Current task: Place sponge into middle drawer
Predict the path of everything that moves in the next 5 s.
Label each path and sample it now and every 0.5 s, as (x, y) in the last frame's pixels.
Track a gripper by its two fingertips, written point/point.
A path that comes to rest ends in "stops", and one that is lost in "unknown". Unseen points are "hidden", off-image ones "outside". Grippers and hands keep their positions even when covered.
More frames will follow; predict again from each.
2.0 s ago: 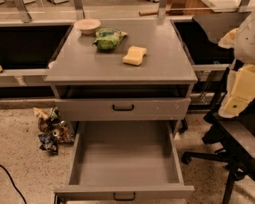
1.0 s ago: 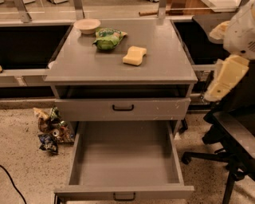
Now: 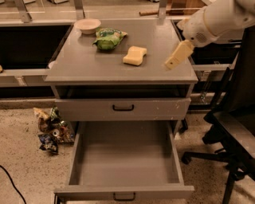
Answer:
yellow sponge: (135, 56) (135, 56) (135, 56) (135, 56) (135, 56) (135, 56) (135, 56) (135, 56) (133, 54) (132, 52) (132, 47)
robot gripper: (166, 68)/(178, 25) (154, 66)/(168, 27) (149, 67)/(163, 29) (142, 67)/(157, 34) (137, 67)/(153, 38) (135, 66)/(152, 39) (133, 65)/(150, 39) (131, 65)/(148, 40) (129, 63)/(142, 43) (128, 59)/(137, 44) (128, 54)/(135, 40)

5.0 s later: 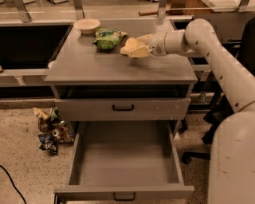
yellow sponge: (132, 47) (131, 44) (130, 46) (128, 50) (127, 57) (127, 64) (130, 81) (136, 104) (139, 120) (141, 132) (142, 142)
robot gripper: (128, 54)/(135, 40) (128, 52)/(135, 38) (127, 55)/(133, 39) (126, 60)/(132, 42) (125, 69)/(132, 46) (125, 77)/(132, 54) (128, 93)/(134, 70) (133, 116)/(139, 93) (137, 131)/(142, 109) (138, 144)/(143, 122) (139, 153)/(145, 133)

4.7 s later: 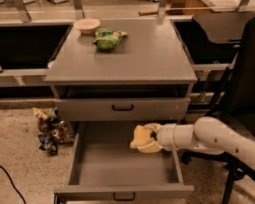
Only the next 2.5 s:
yellow sponge: (141, 137) (142, 145) (143, 149) (144, 152) (144, 156) (145, 159)
robot gripper: (139, 149)/(144, 127) (140, 156)/(145, 136) (141, 159)/(146, 140) (141, 160)/(148, 142) (141, 163)/(149, 142) (141, 164)/(151, 141)

